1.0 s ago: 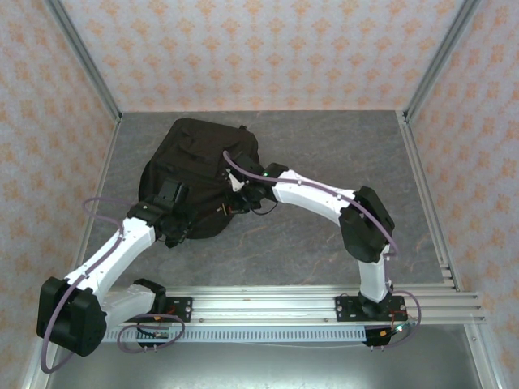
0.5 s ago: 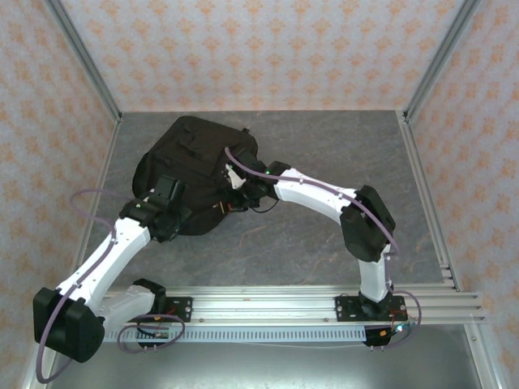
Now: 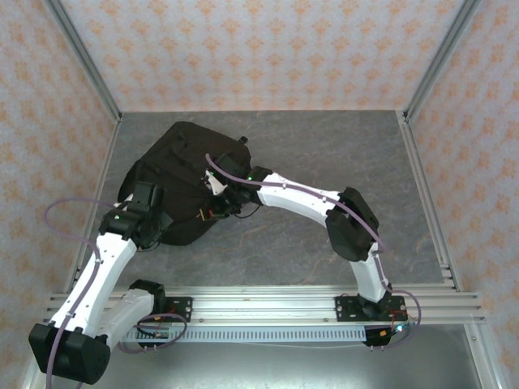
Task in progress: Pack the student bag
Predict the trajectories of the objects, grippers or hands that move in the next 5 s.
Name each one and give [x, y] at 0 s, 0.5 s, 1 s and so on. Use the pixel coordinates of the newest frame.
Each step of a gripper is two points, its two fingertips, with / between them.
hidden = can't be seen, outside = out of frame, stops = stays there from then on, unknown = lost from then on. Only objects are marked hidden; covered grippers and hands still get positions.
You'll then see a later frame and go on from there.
black backpack: [183, 182] [184, 182] [189, 183] [208, 183] [229, 186] [242, 192] stops
robot's left gripper: [156, 228]/[159, 225] [159, 230]/[159, 230] [165, 228]/[166, 227] [174, 210]/[193, 197] [173, 202]/[196, 189] [173, 193]/[197, 181] [152, 158]/[183, 150] [150, 186]/[179, 181] [153, 184]/[182, 180] stops
robot's right gripper: [205, 217]/[205, 217] [222, 213]/[222, 213] [229, 205]/[229, 205] [263, 184]/[263, 184] [285, 194]/[285, 194] [290, 198]/[309, 206] [326, 149]/[358, 153] [356, 177]/[386, 184] stops

